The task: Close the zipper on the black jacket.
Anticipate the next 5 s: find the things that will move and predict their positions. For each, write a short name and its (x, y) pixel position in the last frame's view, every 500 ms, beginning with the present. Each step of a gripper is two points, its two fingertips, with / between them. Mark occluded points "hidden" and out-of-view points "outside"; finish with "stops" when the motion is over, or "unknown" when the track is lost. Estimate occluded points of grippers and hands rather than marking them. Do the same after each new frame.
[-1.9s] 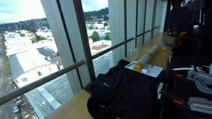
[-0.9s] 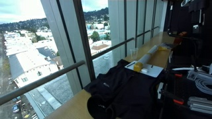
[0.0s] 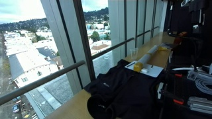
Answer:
gripper: (200, 32)/(197, 32) (200, 32)/(197, 32) (200, 32)/(197, 32) (200, 32)/(197, 32) (200, 32)/(197, 32) (200, 32)/(197, 32) (200, 32)/(197, 32) (200, 32)/(197, 32) (200, 32)/(197, 32) (196, 34)/(192, 34) (175, 43)/(172, 44)

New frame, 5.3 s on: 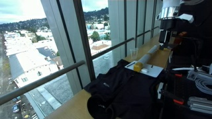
small black zipper pull: (132, 76) (132, 76) (132, 76) (132, 76) (132, 76) (132, 76) (132, 76) (131, 76) (127, 81) (116, 89) (108, 100)
gripper: (165, 48)/(161, 49) (148, 54)/(144, 57) (136, 62)/(133, 66) (135, 68)/(132, 73) (135, 70)/(132, 74) (134, 72)/(131, 75) (132, 75)/(132, 76) (131, 76)/(131, 76) (126, 80)/(126, 81) (116, 88)/(115, 89) (106, 100)/(105, 101)

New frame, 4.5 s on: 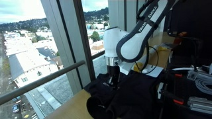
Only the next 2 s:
small black zipper pull: (116, 90) (108, 101) (100, 111) stops
gripper: (115, 89)/(114, 89) (105, 101)/(104, 102) (97, 111)/(97, 112) (95, 109)/(94, 112) (106, 88)/(102, 94)

